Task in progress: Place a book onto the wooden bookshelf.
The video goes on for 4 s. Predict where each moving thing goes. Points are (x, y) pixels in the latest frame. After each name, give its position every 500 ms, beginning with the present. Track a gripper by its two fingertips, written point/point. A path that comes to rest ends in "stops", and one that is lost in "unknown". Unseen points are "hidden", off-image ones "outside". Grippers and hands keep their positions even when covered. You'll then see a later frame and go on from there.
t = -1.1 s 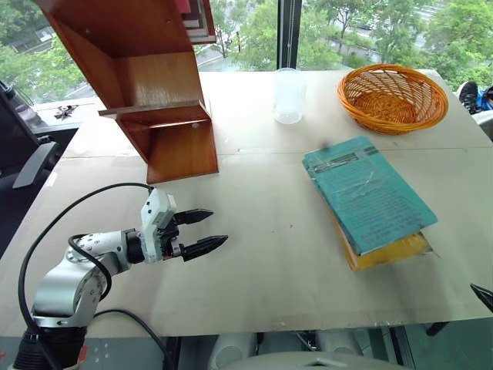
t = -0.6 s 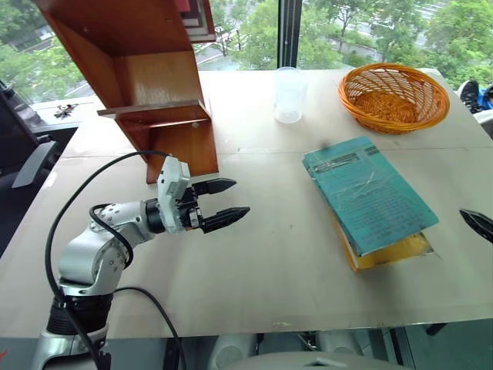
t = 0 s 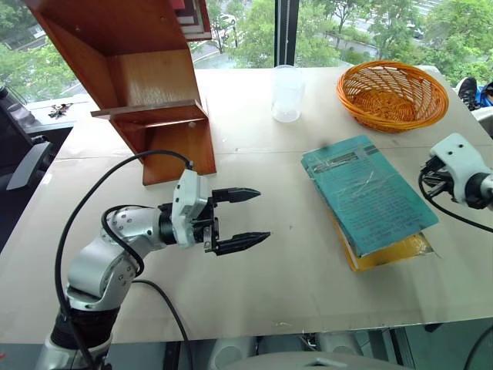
teal book: (367, 193) (356, 193) (343, 192) (339, 191) (334, 187) (314, 119) (276, 37) (219, 63) (162, 90)
left gripper: (261, 193)/(271, 234) (256, 191)/(269, 222) (259, 186)/(273, 202) (297, 187)/(303, 185) (310, 188)/(315, 183) (288, 124)/(292, 120) (259, 40)/(264, 41) (216, 61)/(224, 73) (174, 81)/(184, 104)
right gripper: (428, 166)/(423, 179) (427, 188)/(416, 202) (444, 204)/(421, 224) (459, 212)/(422, 249) (449, 211)/(410, 248) (440, 173)/(403, 211) (439, 124)/(406, 165) (430, 115)/(399, 159) (422, 107)/(393, 152)

